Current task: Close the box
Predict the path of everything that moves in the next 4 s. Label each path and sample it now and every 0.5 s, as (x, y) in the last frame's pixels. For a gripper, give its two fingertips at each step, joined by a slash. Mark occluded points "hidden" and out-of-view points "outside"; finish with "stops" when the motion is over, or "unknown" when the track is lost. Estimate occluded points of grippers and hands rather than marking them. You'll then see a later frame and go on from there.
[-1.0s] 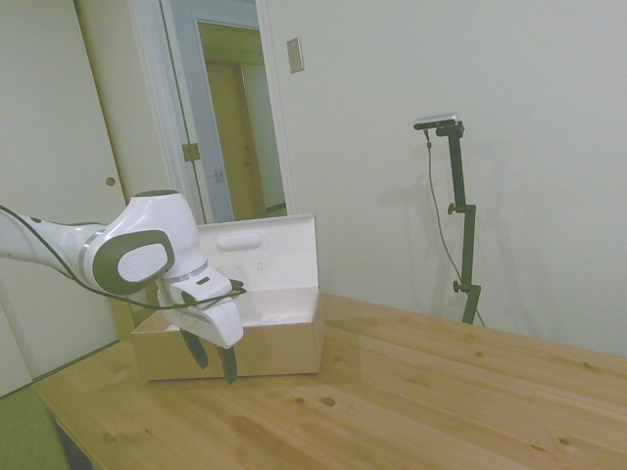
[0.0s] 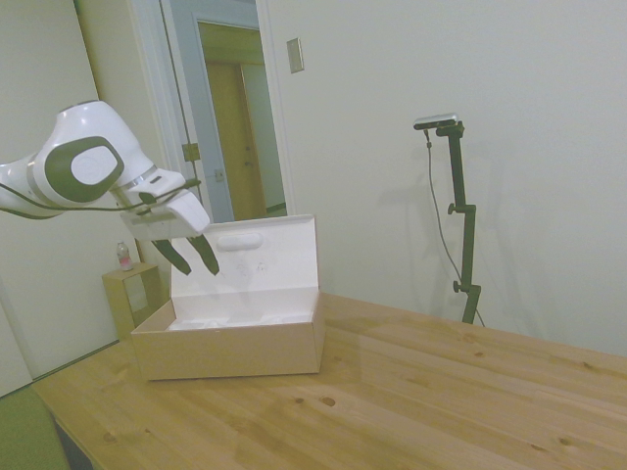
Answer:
brown cardboard box with hinged lid: (233, 302) (233, 302) (233, 302) (233, 302) (233, 302) (233, 302) (233, 302) (231, 308) (229, 336)
gripper: (215, 272)/(190, 272) (208, 215)/(183, 225) (217, 189)/(192, 202) (245, 191)/(221, 204) (251, 206)/(228, 220) (244, 205)/(222, 218) (243, 219)/(219, 230) (220, 220)/(197, 226) (191, 232)/(171, 235)

